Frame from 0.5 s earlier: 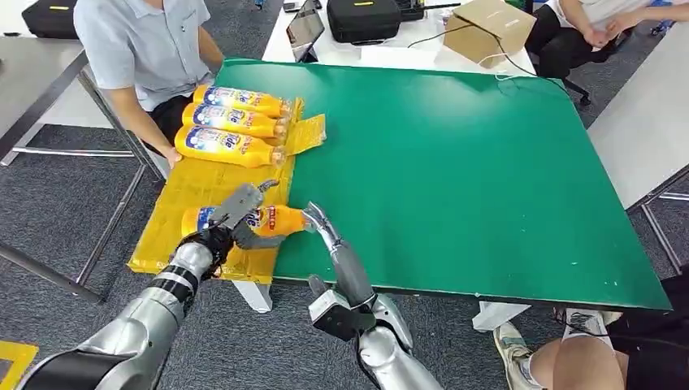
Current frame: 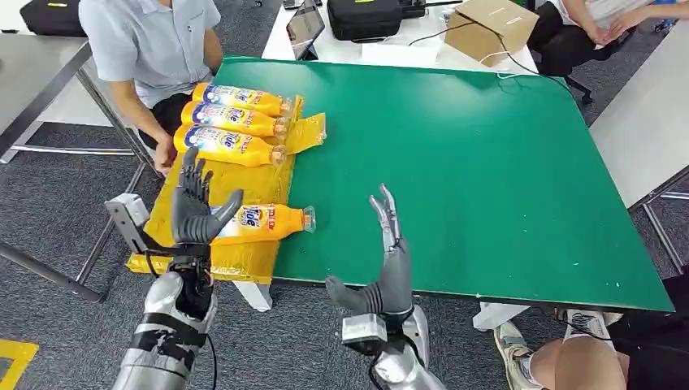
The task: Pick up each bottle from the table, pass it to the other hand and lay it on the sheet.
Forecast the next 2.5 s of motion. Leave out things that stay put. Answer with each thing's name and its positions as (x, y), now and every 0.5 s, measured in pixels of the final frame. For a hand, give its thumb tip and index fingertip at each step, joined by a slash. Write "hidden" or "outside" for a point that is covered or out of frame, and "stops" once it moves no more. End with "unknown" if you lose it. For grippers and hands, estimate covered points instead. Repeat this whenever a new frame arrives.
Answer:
left robot hand: (240, 192)/(195, 149) (244, 218)/(190, 171) (248, 243)/(186, 194) (249, 263)/(179, 212) (238, 261)/(166, 210) (228, 259)/(152, 209)
right robot hand: (329, 280)/(383, 185) (360, 277)/(417, 195) (391, 275)/(451, 204) (412, 272)/(474, 211) (393, 268)/(456, 208) (375, 265)/(438, 205)

